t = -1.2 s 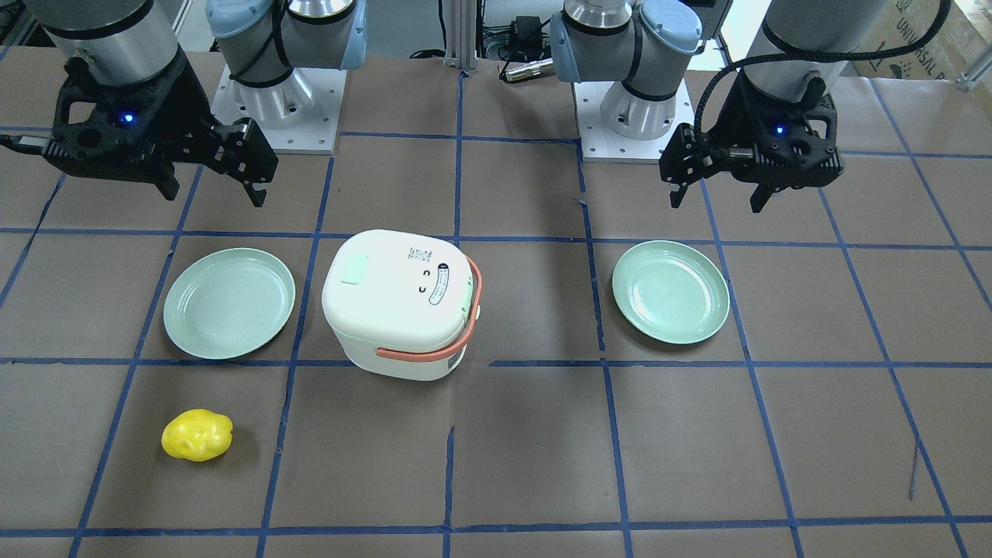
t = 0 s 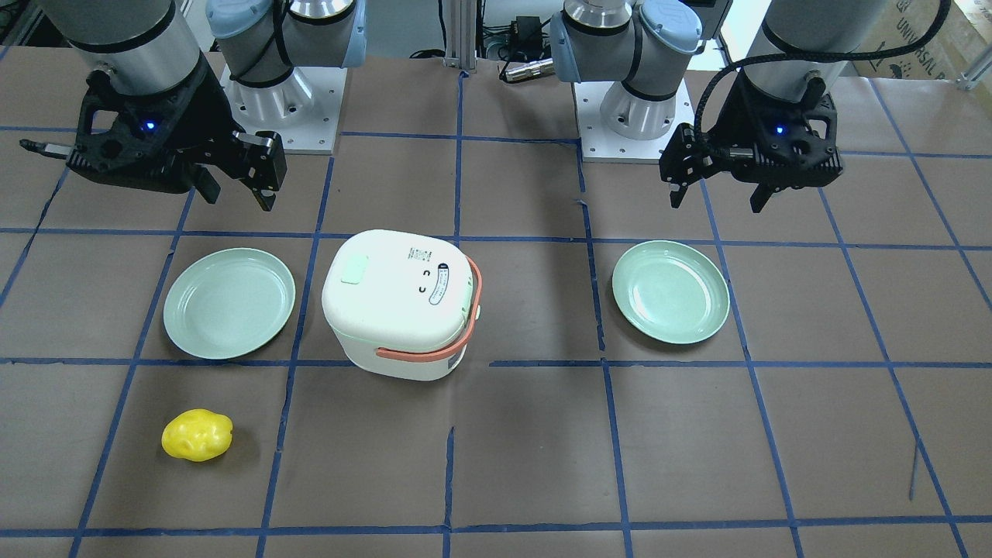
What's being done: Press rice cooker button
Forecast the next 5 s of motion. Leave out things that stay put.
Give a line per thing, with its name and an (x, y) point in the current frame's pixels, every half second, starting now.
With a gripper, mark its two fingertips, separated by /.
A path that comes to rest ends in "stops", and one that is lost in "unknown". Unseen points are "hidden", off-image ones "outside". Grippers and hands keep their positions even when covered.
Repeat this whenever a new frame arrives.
robot's right gripper: (270, 203)/(211, 197) (288, 203)/(285, 203) (329, 223)/(328, 223) (339, 241)/(339, 241) (344, 257)/(344, 257) (347, 265)/(347, 265) (350, 271)/(350, 271) (354, 270)/(354, 270) (355, 270)/(354, 270) (353, 272)/(353, 272) (344, 265)/(344, 265)

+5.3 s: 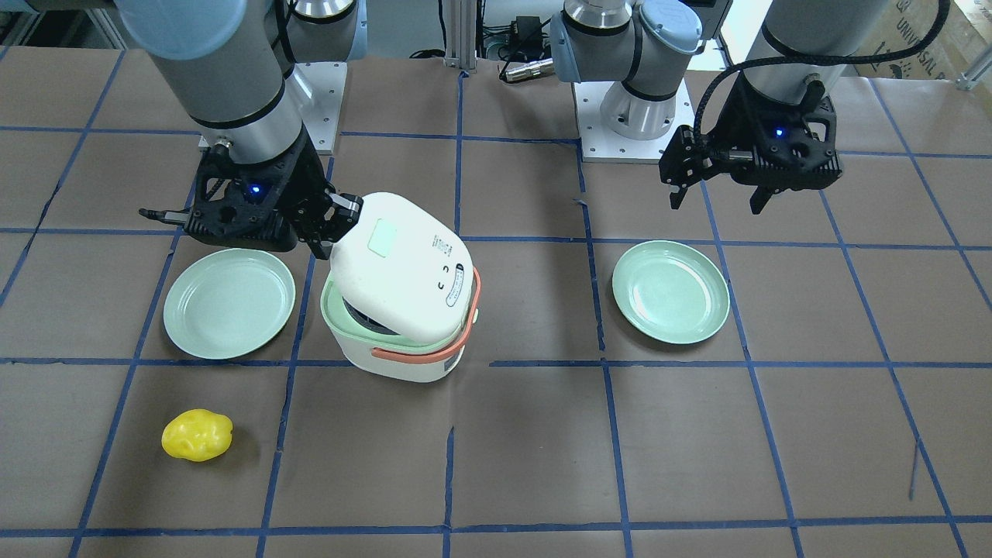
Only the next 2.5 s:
robot's right gripper: (325, 251)/(325, 251) (250, 211)/(247, 211) (259, 192)/(190, 195) (265, 201)/(184, 201) (267, 203)/(184, 201) (267, 209)/(183, 208)

